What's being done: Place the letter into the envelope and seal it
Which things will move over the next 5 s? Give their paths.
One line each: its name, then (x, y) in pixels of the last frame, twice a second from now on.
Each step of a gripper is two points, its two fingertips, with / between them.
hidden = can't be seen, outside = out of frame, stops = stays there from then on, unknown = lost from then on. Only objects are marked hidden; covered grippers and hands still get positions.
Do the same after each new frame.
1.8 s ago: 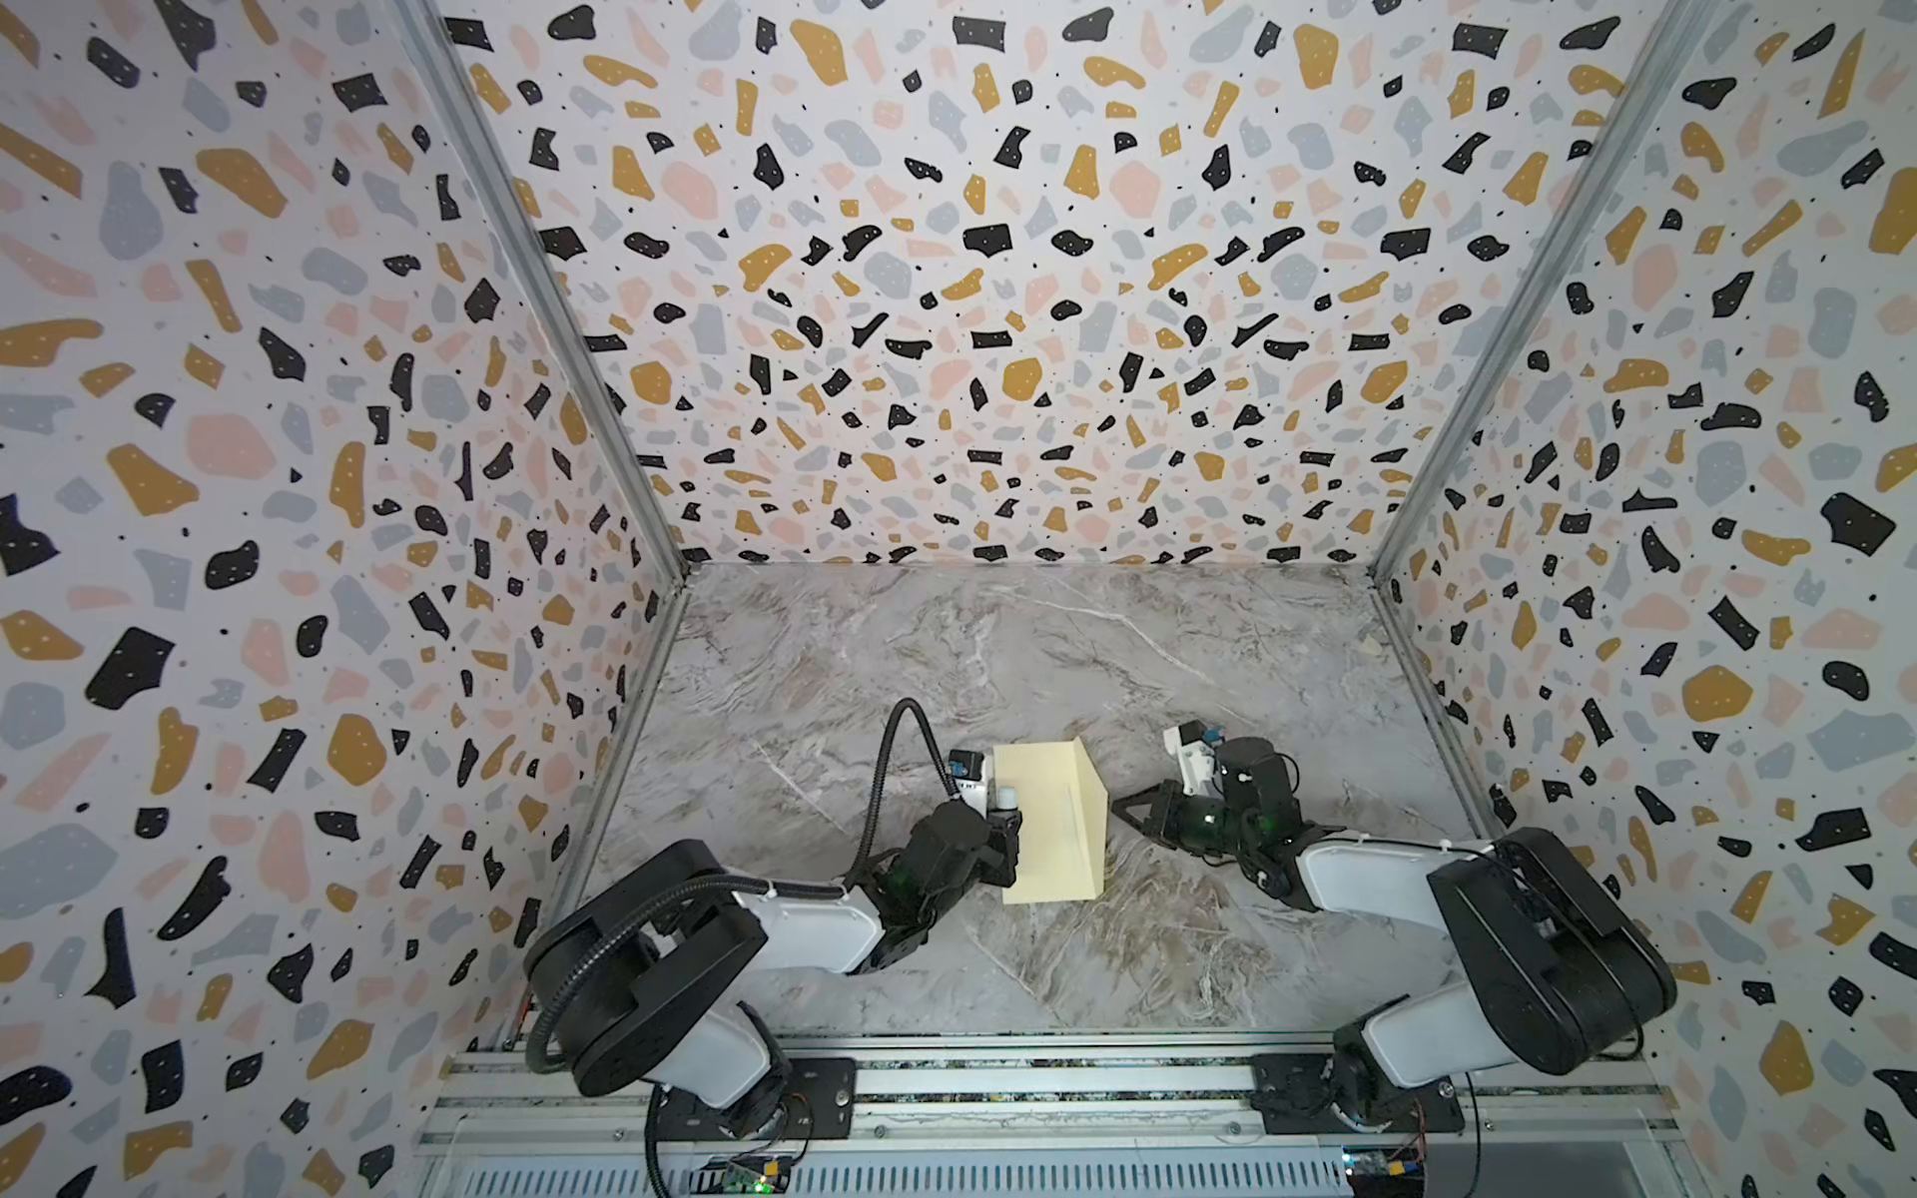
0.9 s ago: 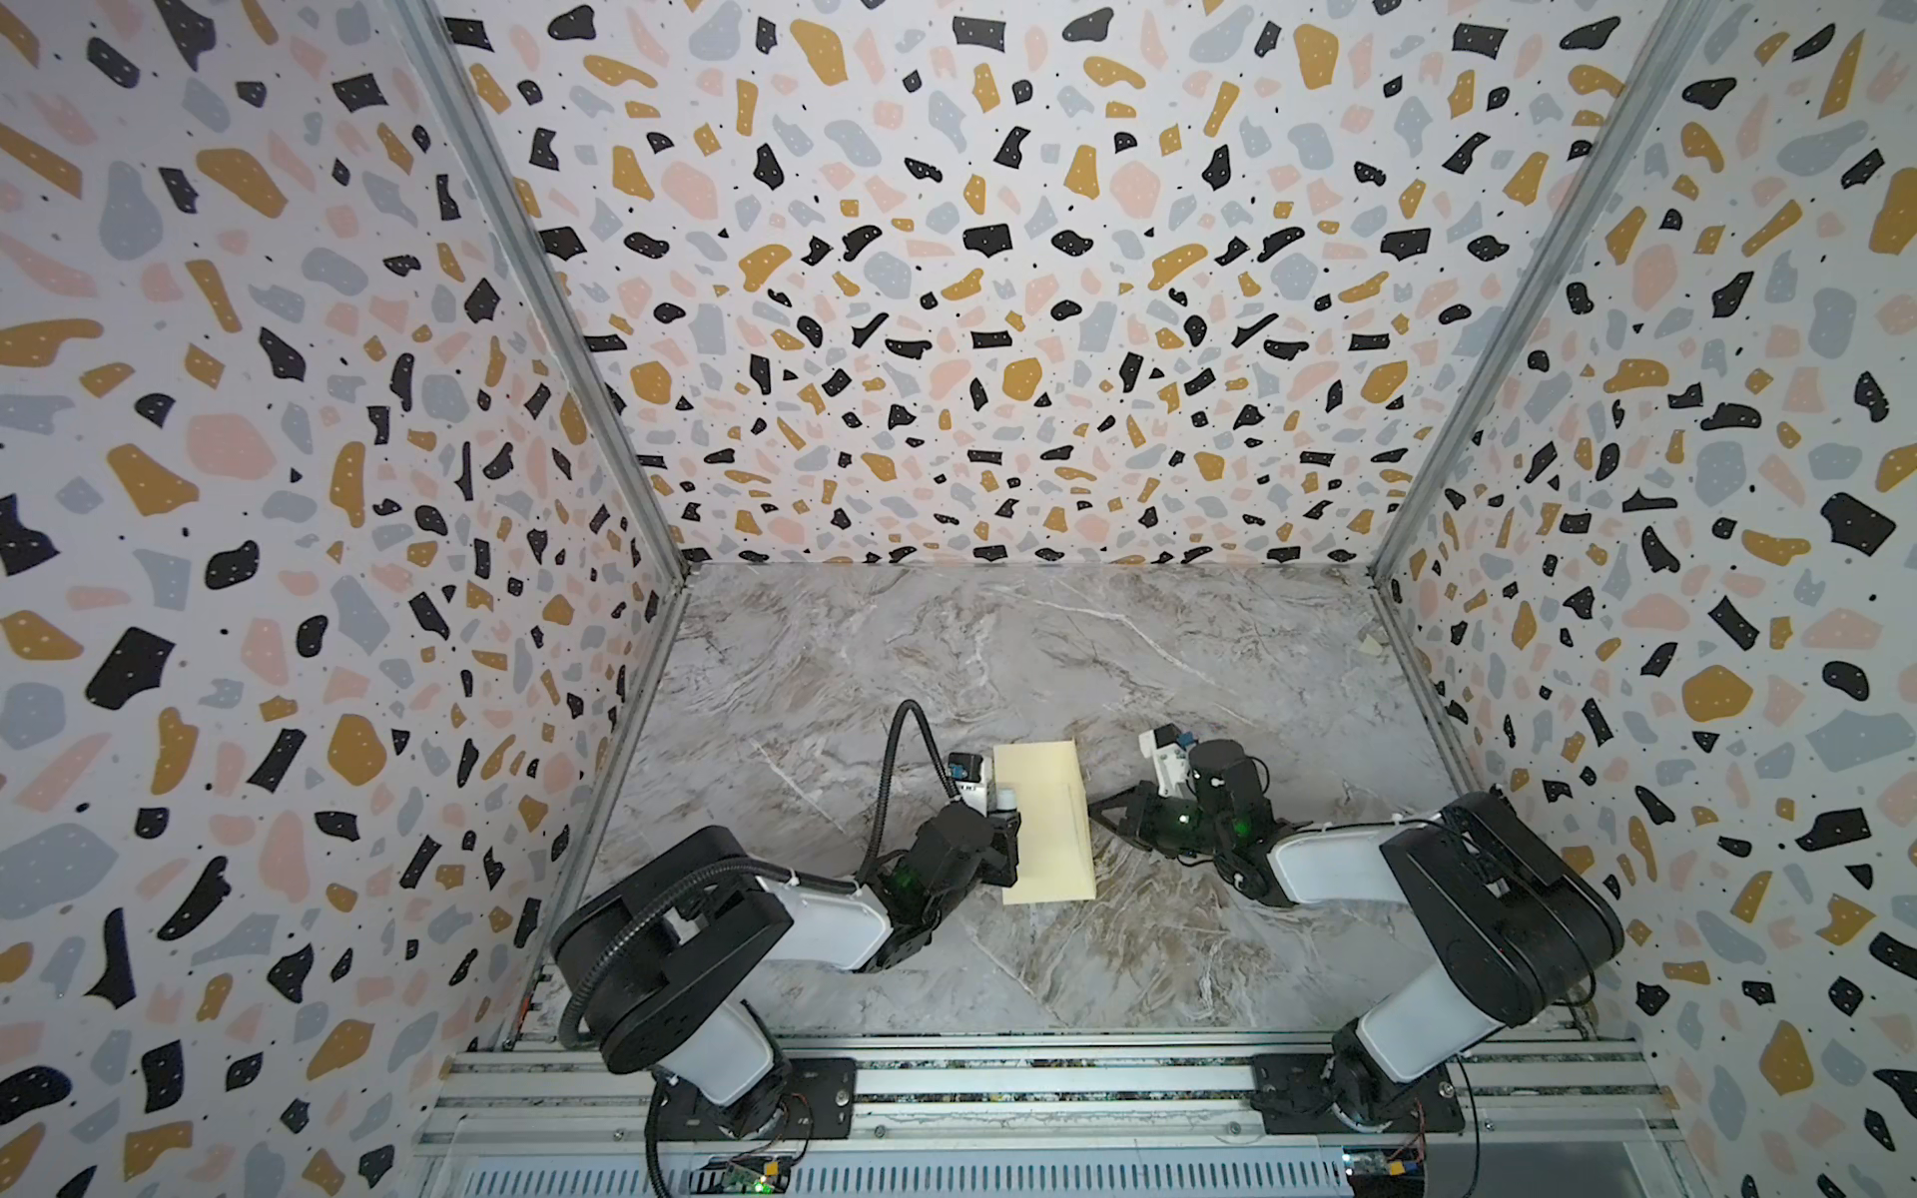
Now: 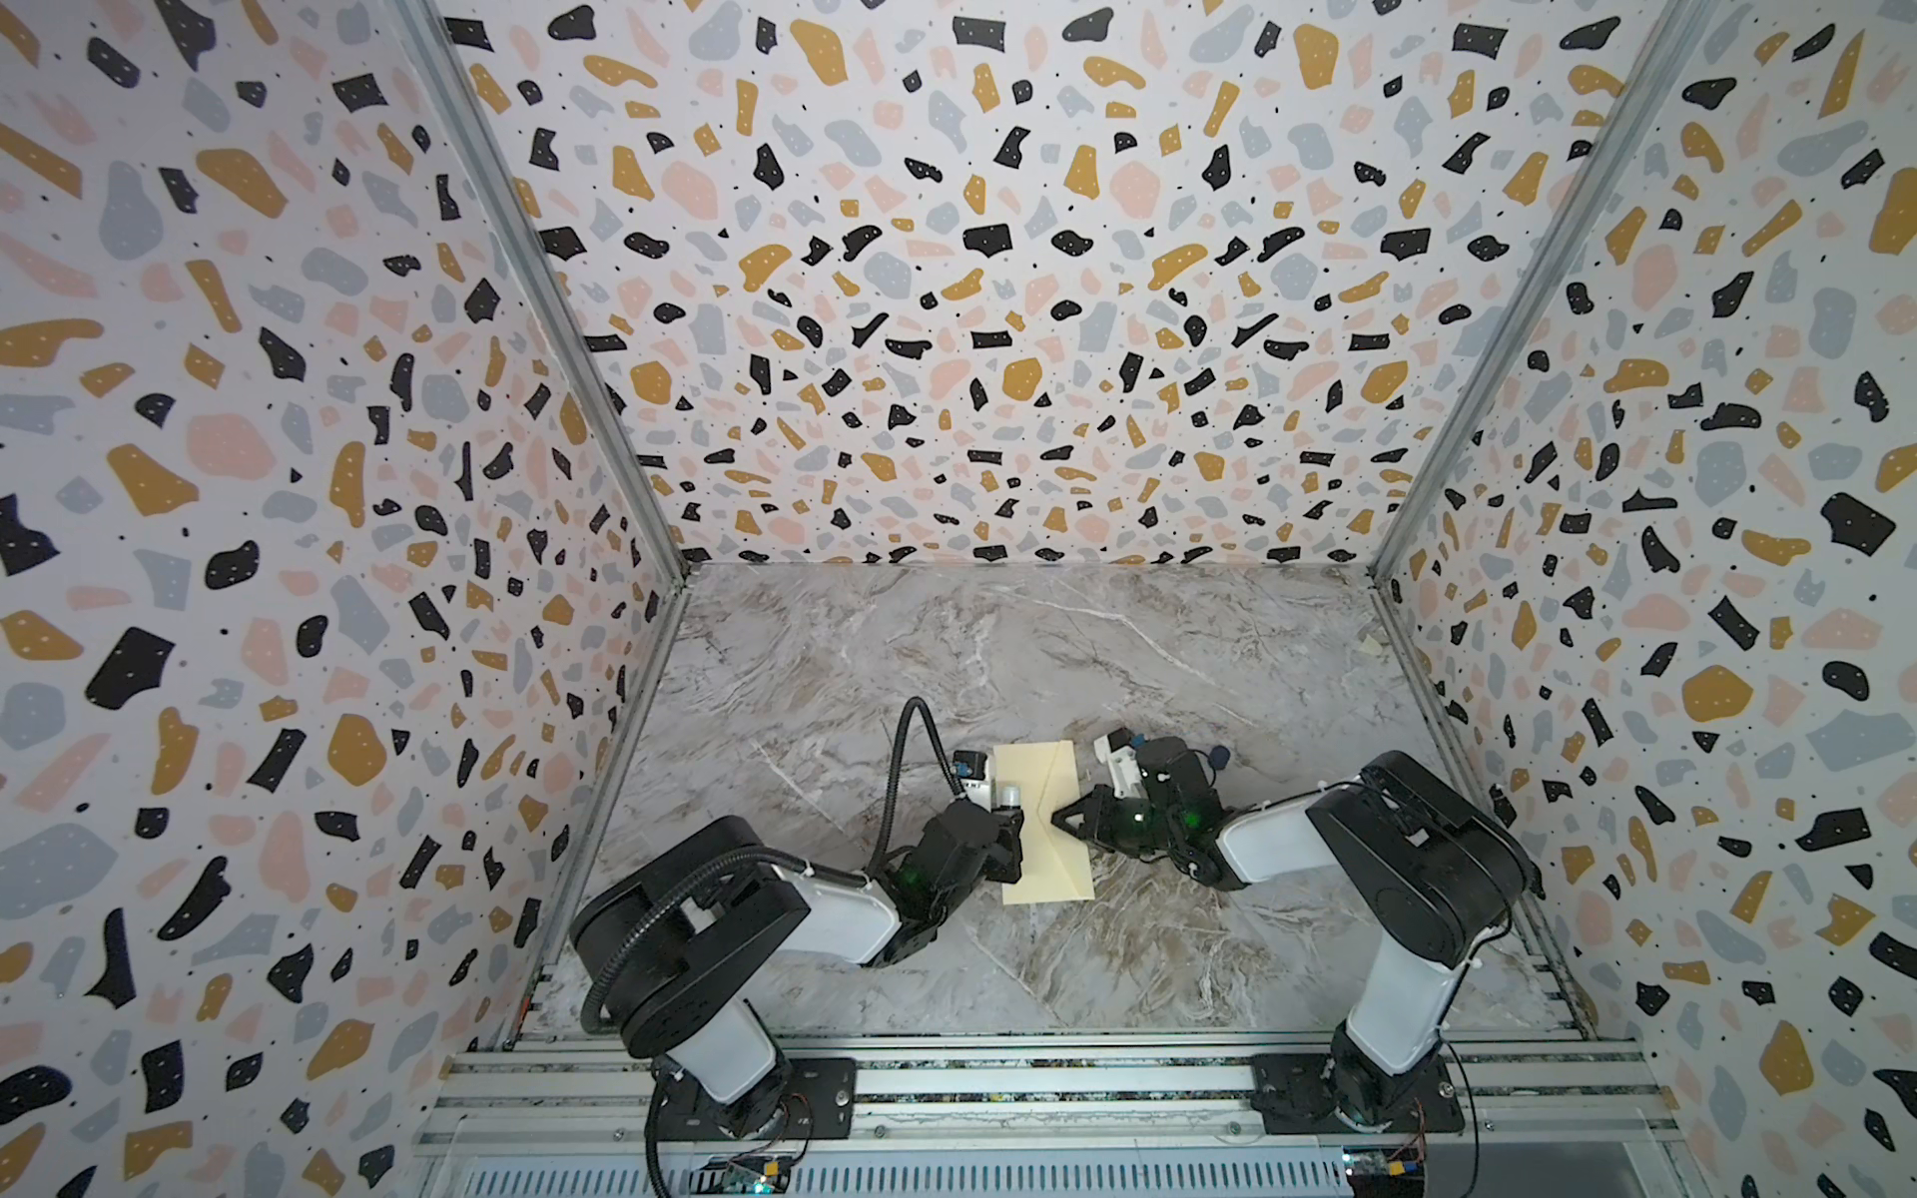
robot's right gripper: (1054, 820)/(1054, 820) (1040, 817)/(1040, 817) (1035, 808)/(1036, 808) (1047, 770)/(1048, 770) (1049, 798)/(1050, 798) (1039, 806)/(1039, 805) (1043, 812)/(1044, 812) (1051, 839)/(1051, 838) (1062, 860)/(1063, 860) (1066, 776)/(1067, 776) (1071, 816)/(1071, 815)

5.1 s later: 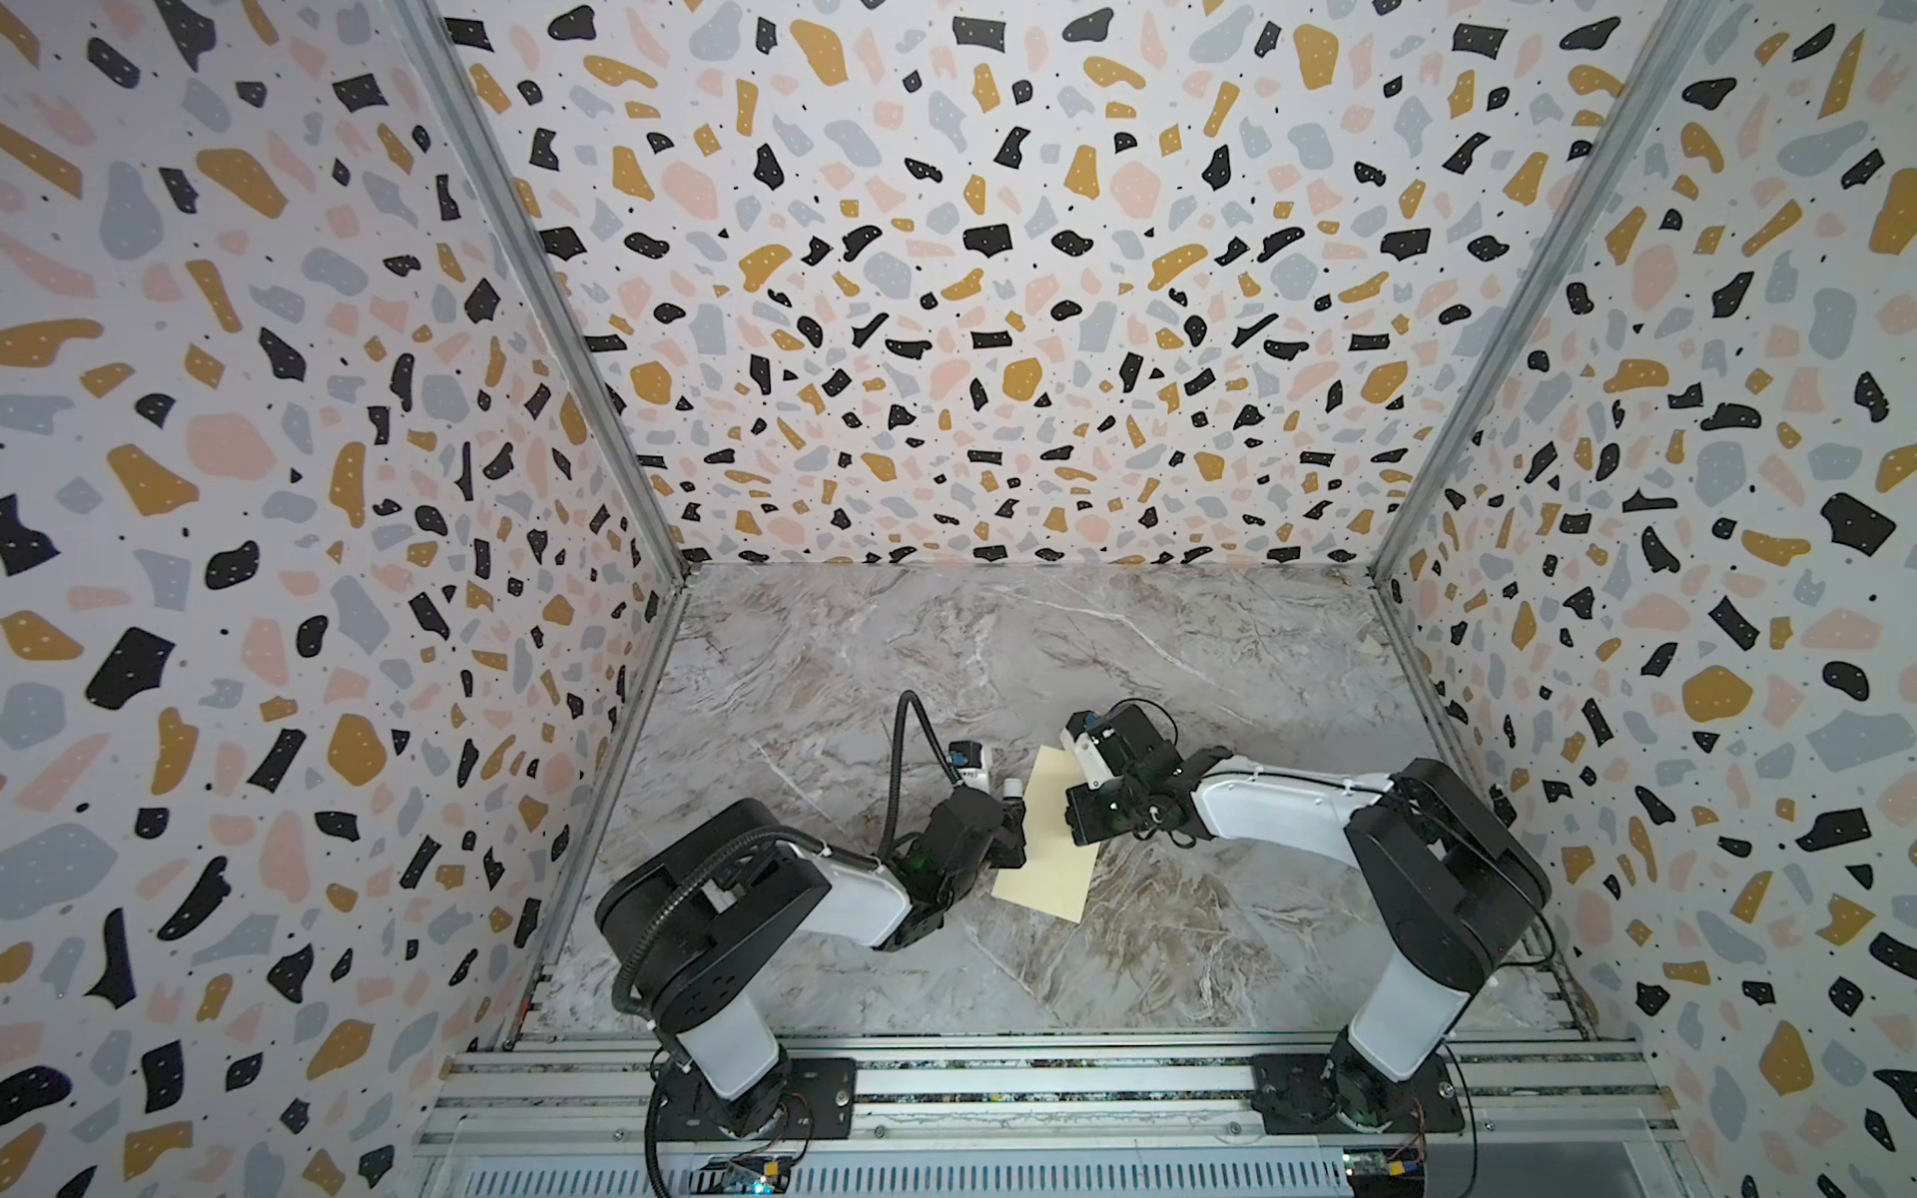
blue and white glue stick: (1009, 806) (1009, 806) (1009, 806) (1009, 797) (1016, 761) (1033, 701) (1038, 697) (1038, 695) (1034, 698) stops
robot's left gripper: (1005, 807)/(1018, 807) (1004, 807)/(1018, 807) (1004, 807)/(1017, 806) (1002, 806)/(1016, 805) (1015, 743)/(1028, 742) (1026, 689)/(1036, 688) stops
robot's right gripper: (1067, 819)/(1068, 819) (1059, 820)/(1059, 820) (1080, 796)/(1081, 796) (1087, 783)/(1088, 783) (1085, 692)/(1100, 688) (1079, 764)/(1092, 747) (1052, 765)/(1056, 746) (1037, 728)/(1039, 717) (1028, 725)/(1030, 719) (1028, 734)/(1030, 725) (1027, 745)/(1028, 734)

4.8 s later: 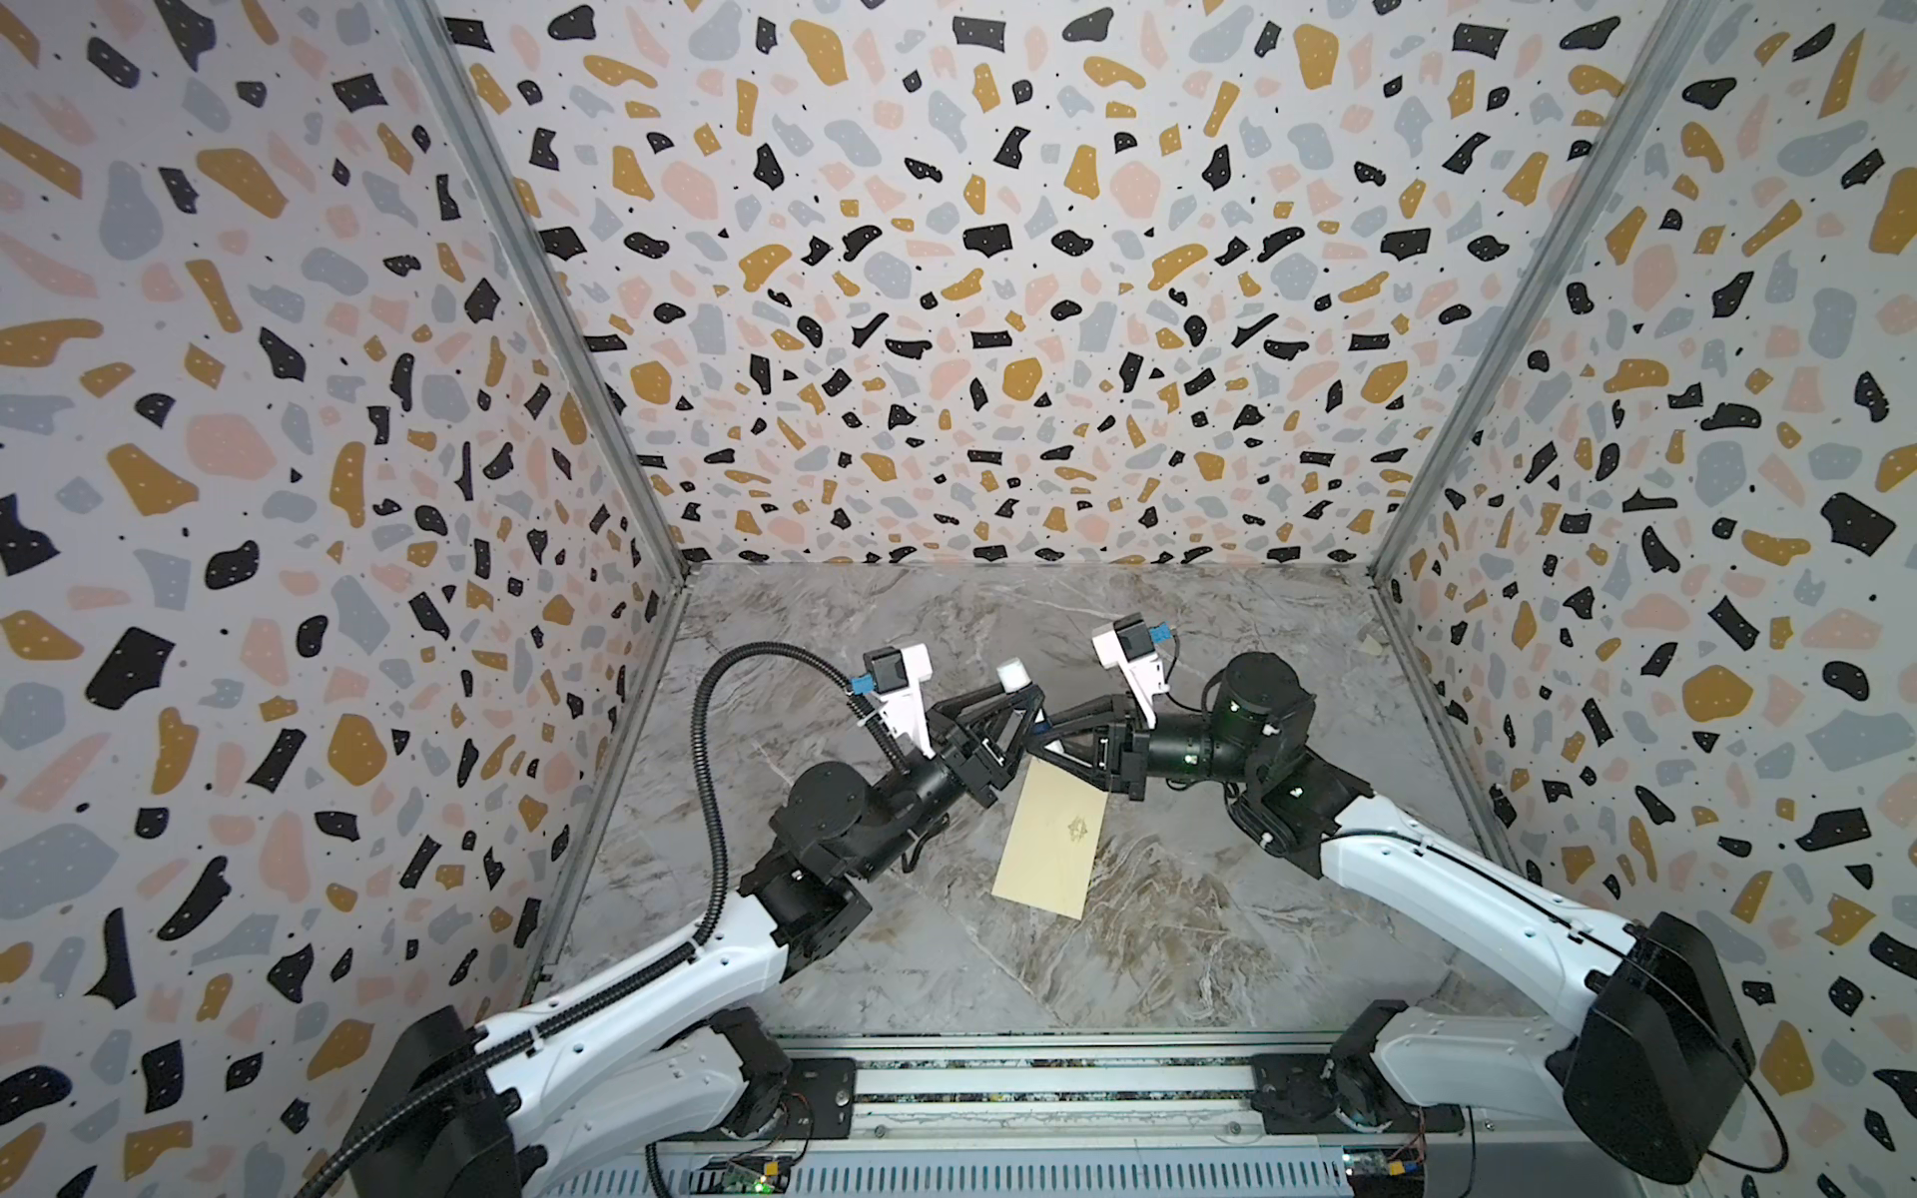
blue and white glue stick: (1027, 710) (1027, 712) (1020, 707) (1009, 699) (1008, 700) (1003, 699) (996, 696) (986, 692) (976, 688) (984, 697) (1002, 710)
robot's left gripper: (1020, 685)/(1040, 694) (1024, 686)/(1033, 690) (1011, 682)/(1020, 684) (996, 670)/(1003, 671) (996, 673)/(1002, 673) (995, 677)/(1001, 677) (983, 671)/(990, 670) (972, 665)/(979, 663) (965, 664)/(974, 662) (971, 668)/(980, 667) (995, 684)/(1003, 684)
robot's right gripper: (1027, 743)/(1028, 733) (1027, 745)/(1028, 734) (1041, 743)/(1046, 721) (1044, 755)/(1043, 741) (1036, 741)/(1036, 731) (1030, 732)/(1029, 728) (1015, 724)/(1020, 718) (988, 728)/(1003, 716) (978, 727)/(997, 713) (973, 731)/(1011, 701) (1040, 739)/(1060, 709)

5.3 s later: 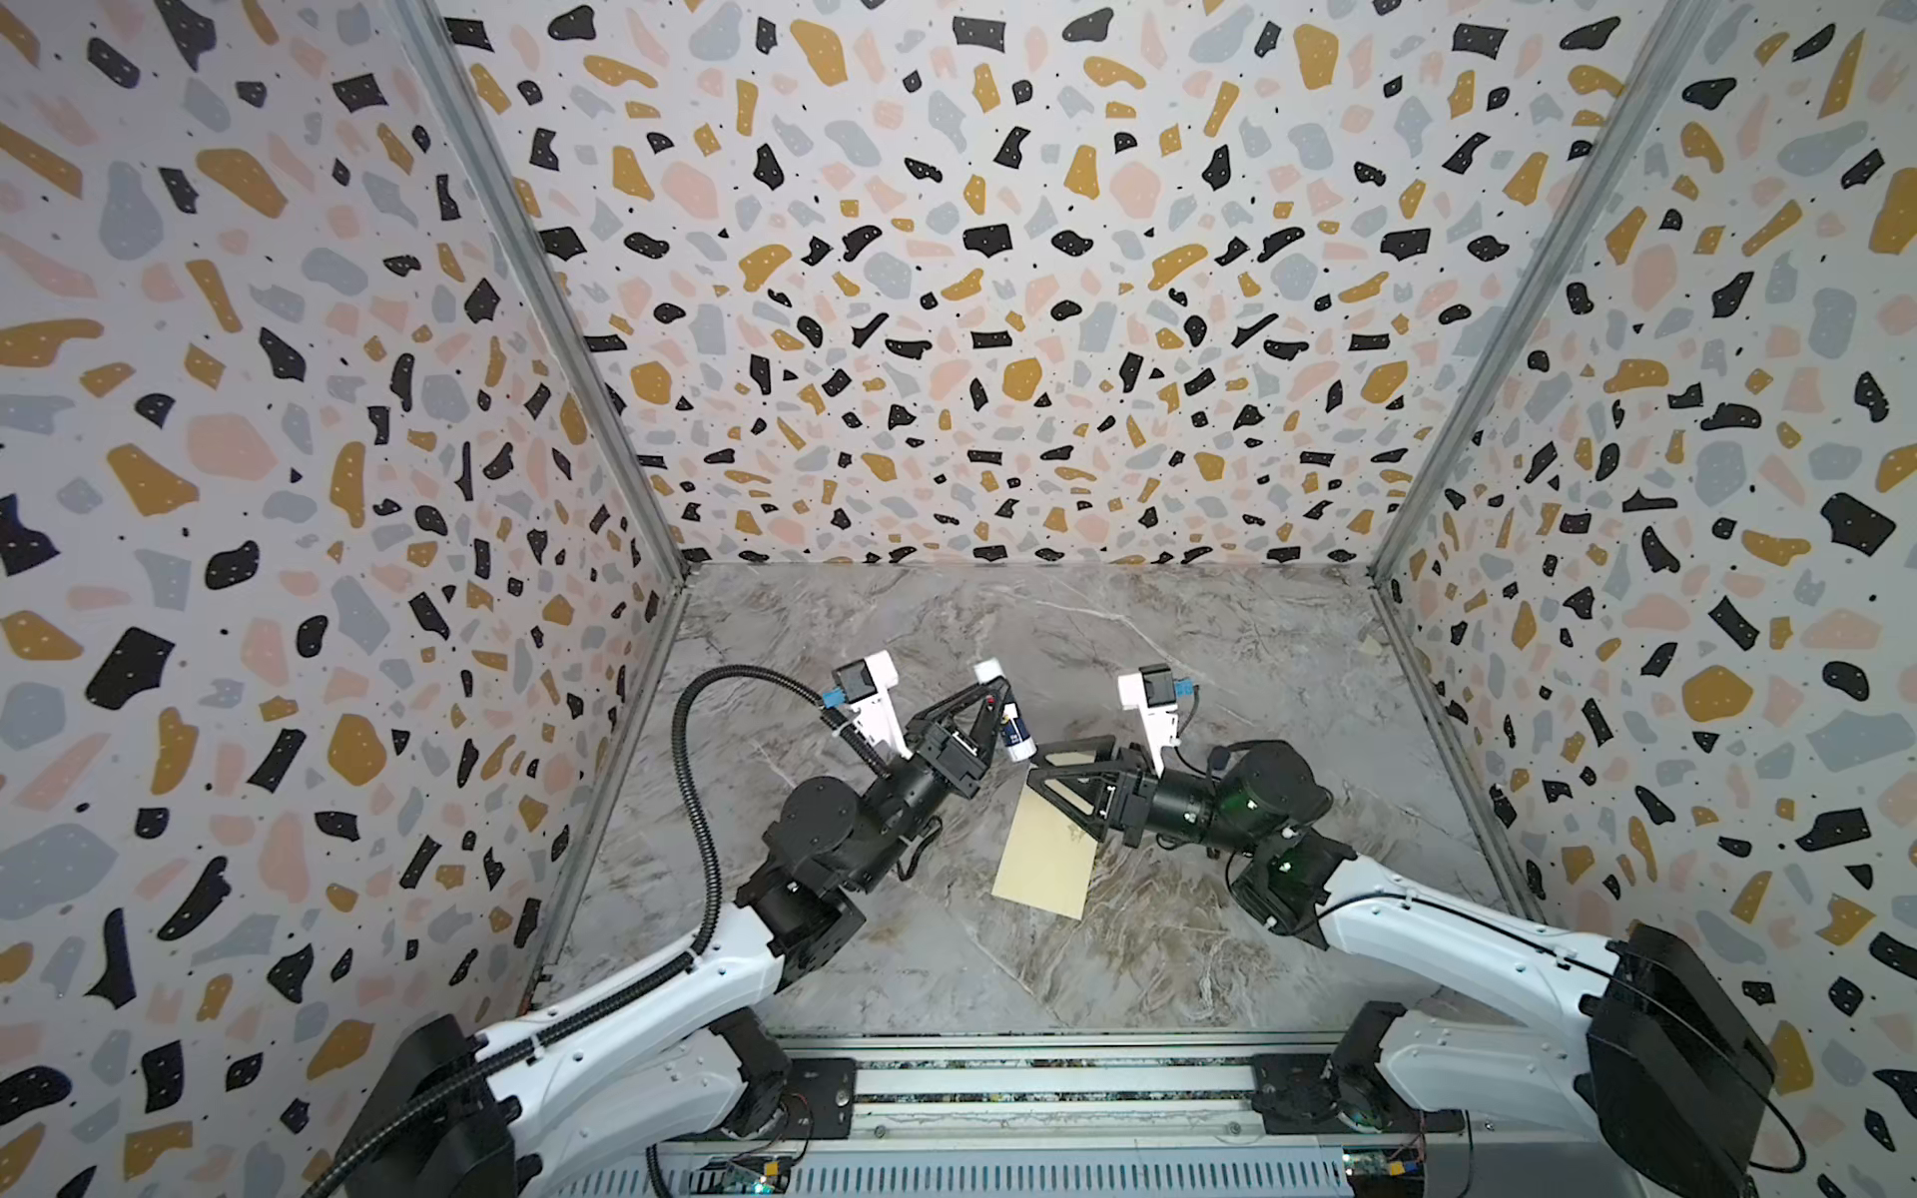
robot's right gripper: (1031, 770)/(1034, 750) (1029, 767)/(1028, 752) (1023, 757)/(1023, 746) (1022, 748)/(1021, 739) (1020, 740)/(1020, 736) (1007, 728)/(1014, 721) (982, 726)/(1001, 713) (982, 722)/(1002, 711) (1024, 715)/(1068, 677) (1030, 762)/(1038, 738) (1025, 757)/(1026, 742)

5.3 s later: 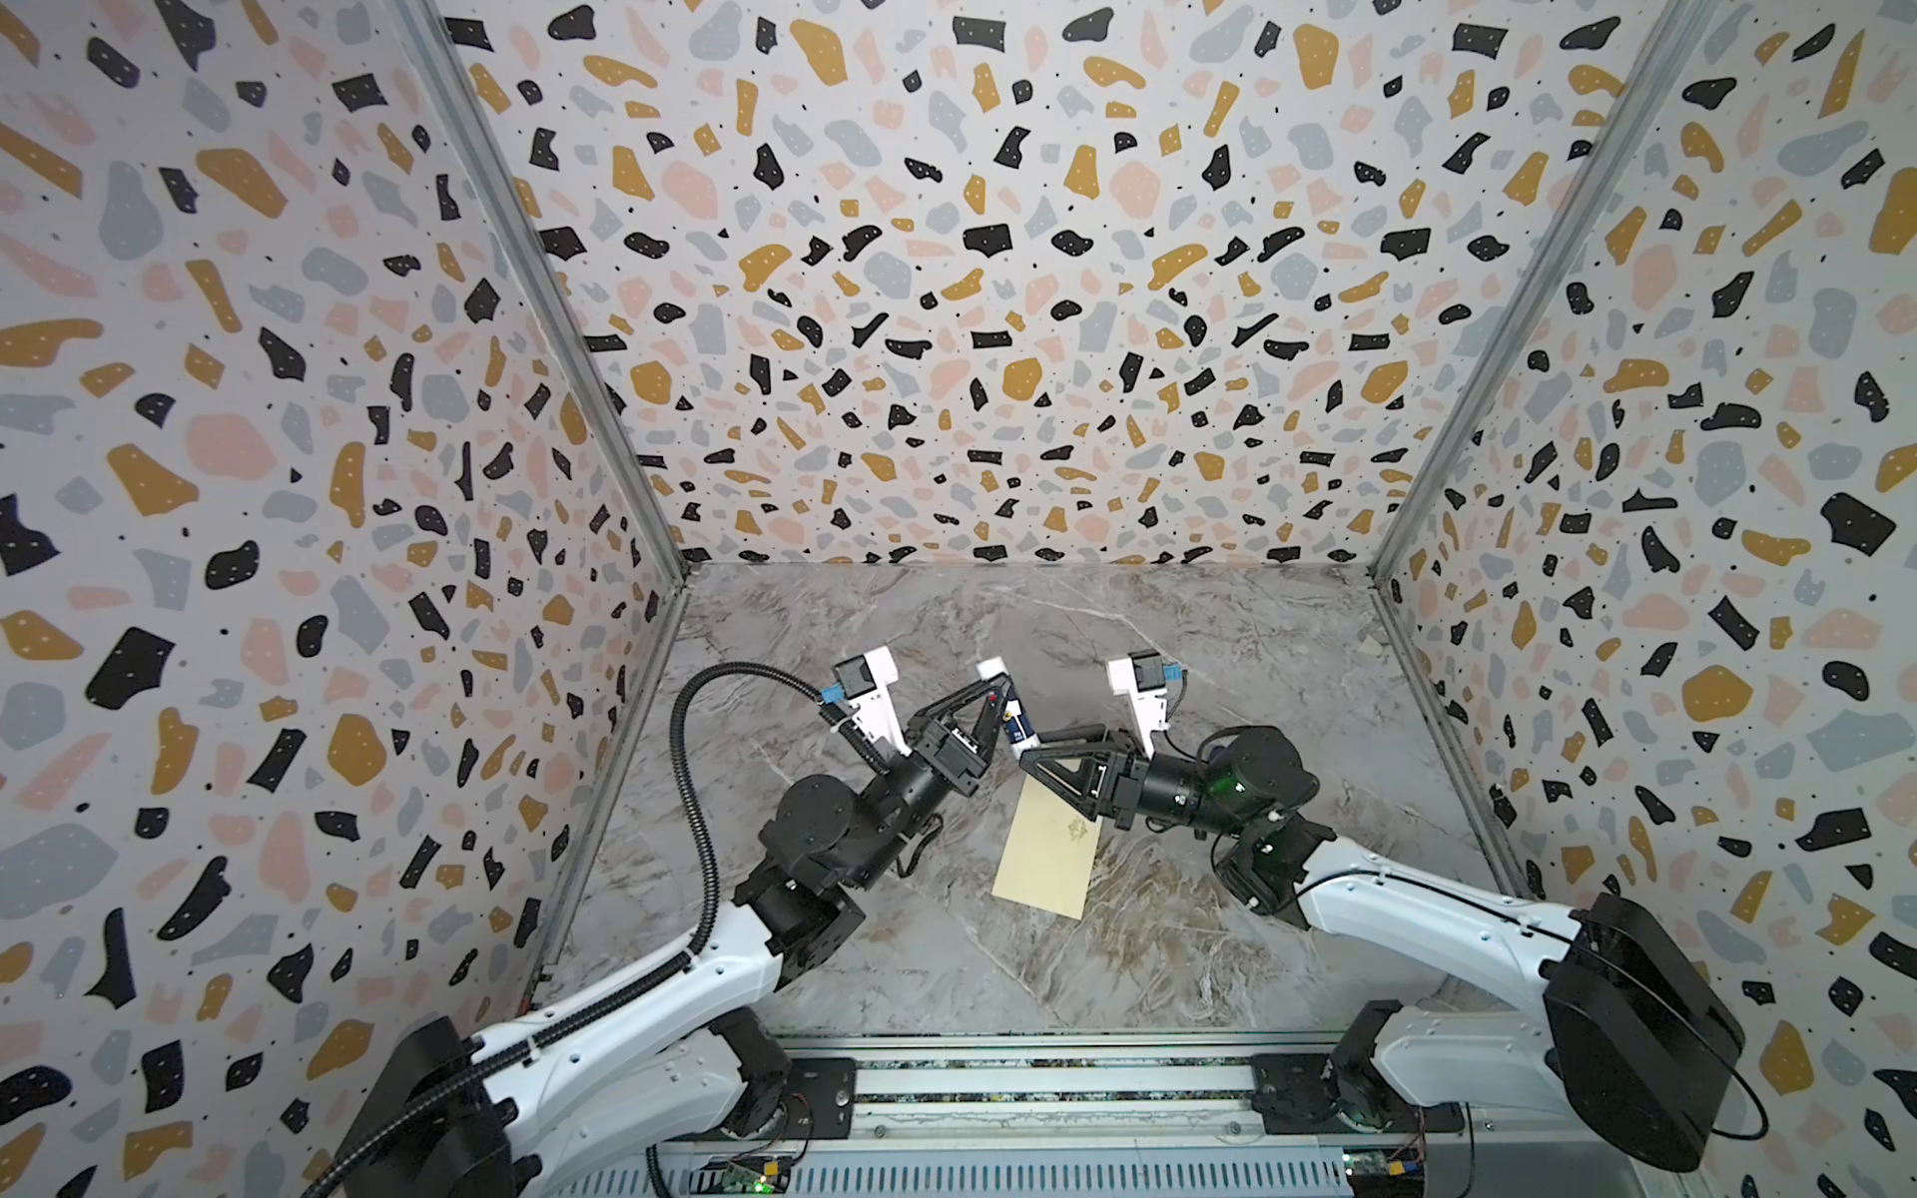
blue and white glue stick: (1009, 707) (1009, 707) (1005, 703) (989, 687) (981, 682) (986, 692) (986, 711) (983, 744) (988, 766) (997, 783) (1003, 794)
robot's left gripper: (1000, 681)/(1006, 681) (1000, 681)/(1006, 680) (998, 680)/(1005, 679) (979, 661)/(987, 660) (974, 658)/(982, 657) (978, 662)/(987, 661) (989, 685)/(1004, 690) (987, 717)/(1003, 730) (999, 737)/(1014, 753) (1013, 755)/(1026, 772) (1014, 760)/(1027, 777)
robot's right gripper: (1023, 754)/(1023, 741) (1024, 747)/(1024, 738) (1022, 740)/(1023, 734) (992, 726)/(1007, 715) (986, 720)/(1007, 709) (985, 721)/(1013, 704) (1024, 728)/(1072, 681) (1040, 758)/(1072, 713) (1039, 777)/(1066, 730) (1013, 756)/(1050, 713) (996, 778)/(1027, 749)

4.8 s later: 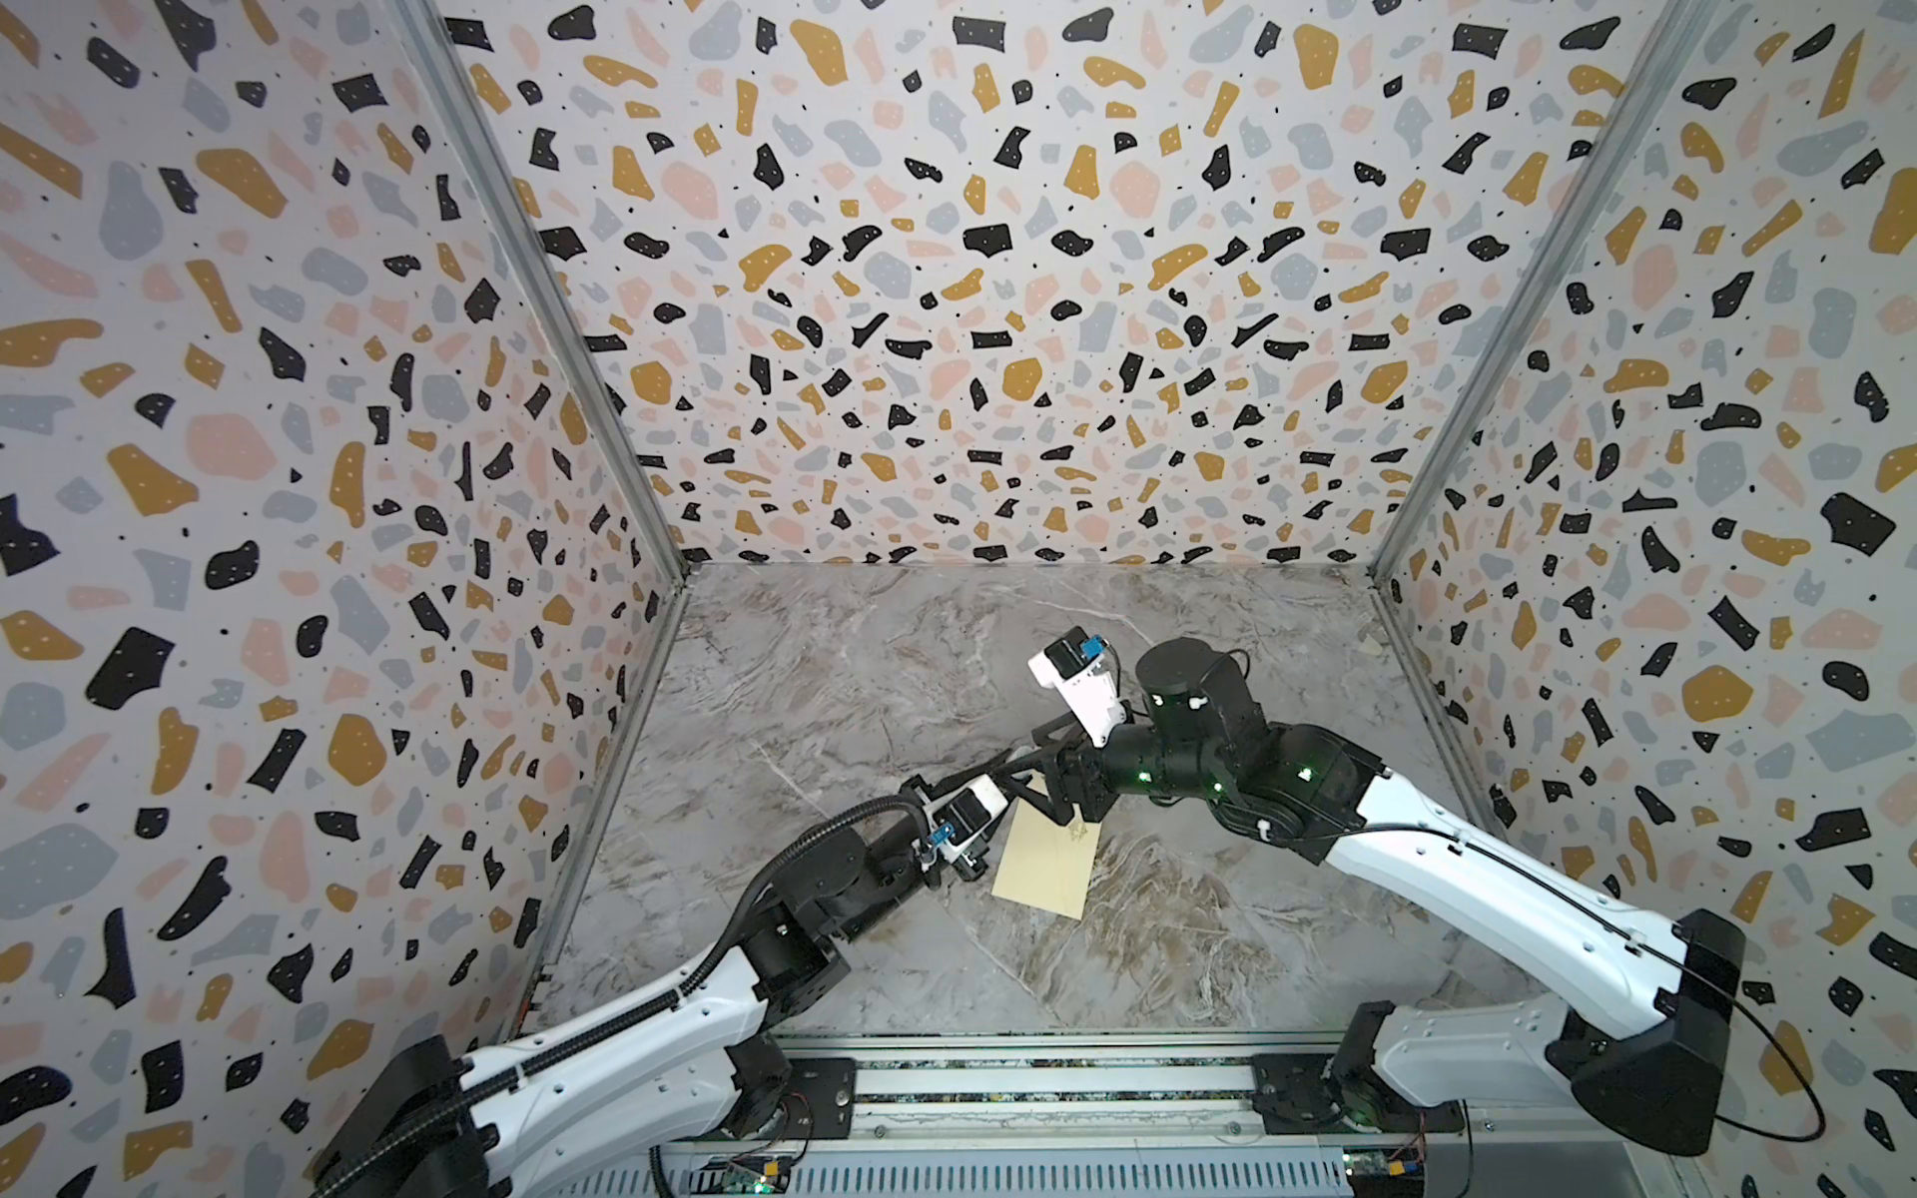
robot's right gripper: (996, 775)/(1032, 739) (1000, 770)/(1016, 756) (1005, 769)/(1018, 757) (1021, 757)/(1033, 746) (1021, 766)/(1032, 754) (1042, 717)/(1084, 684) (1172, 648)/(1246, 639) (1210, 705)/(1276, 709) (1205, 738)/(1255, 741) (1205, 755)/(1241, 756) (1208, 753)/(1234, 753)

